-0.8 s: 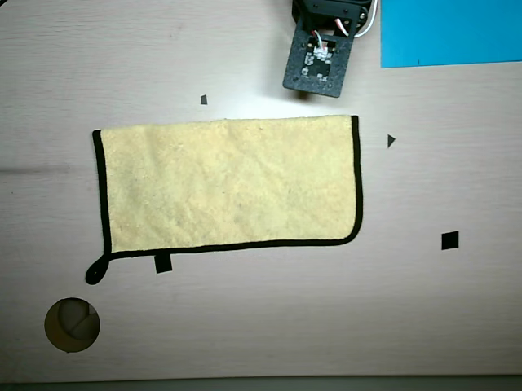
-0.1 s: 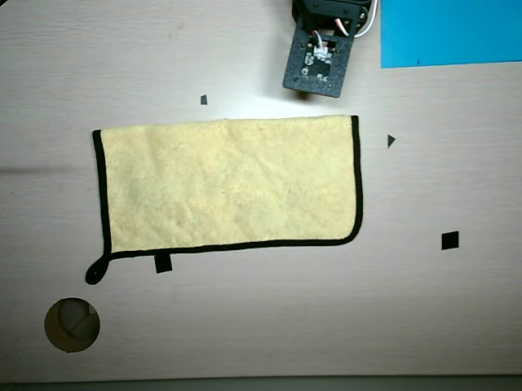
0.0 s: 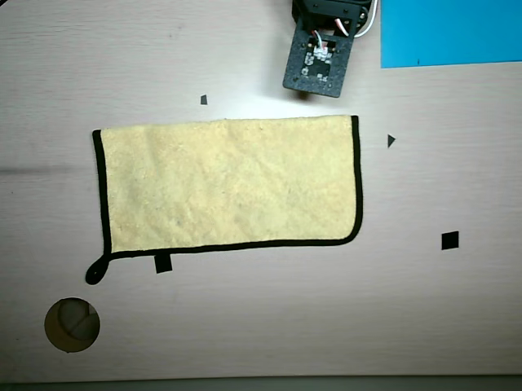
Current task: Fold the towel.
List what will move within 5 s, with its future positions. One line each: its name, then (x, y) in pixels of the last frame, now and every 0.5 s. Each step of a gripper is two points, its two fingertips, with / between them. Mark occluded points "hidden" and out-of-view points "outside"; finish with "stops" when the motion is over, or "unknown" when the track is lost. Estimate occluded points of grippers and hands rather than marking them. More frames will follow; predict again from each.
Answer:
yellow towel with black trim: (228, 185) (228, 185) (228, 185) (228, 185) (228, 185) (228, 185) (228, 185) (224, 185) (239, 185) (265, 186) (282, 181)
gripper: (313, 45)/(313, 45) (315, 45)/(315, 45) (295, 59)/(295, 59) (210, 88)/(202, 113) (166, 116)/(148, 141) (146, 119)/(129, 144) (146, 140)/(139, 156) (129, 148)/(129, 148) (174, 160)/(174, 160) (240, 179)/(240, 179) (281, 148)/(281, 148)

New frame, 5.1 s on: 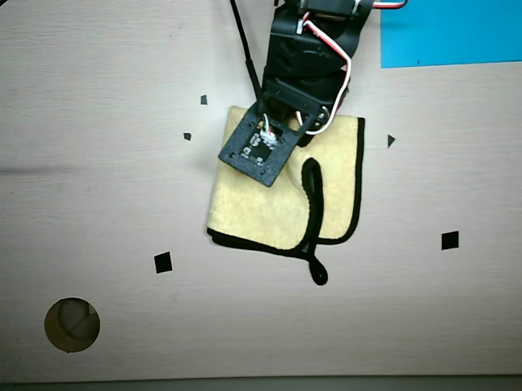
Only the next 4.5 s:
yellow towel with black trim: (285, 180) (285, 187) (295, 174) (298, 170) (300, 167) stops
gripper: (284, 148)/(284, 148) (280, 171)/(280, 171) (297, 144)/(297, 144) (320, 140)/(323, 143) (321, 102)/(337, 119) (332, 101)/(343, 119) (347, 120)/(348, 126) (358, 136)/(358, 136) (365, 122)/(365, 122) (350, 123)/(351, 126)

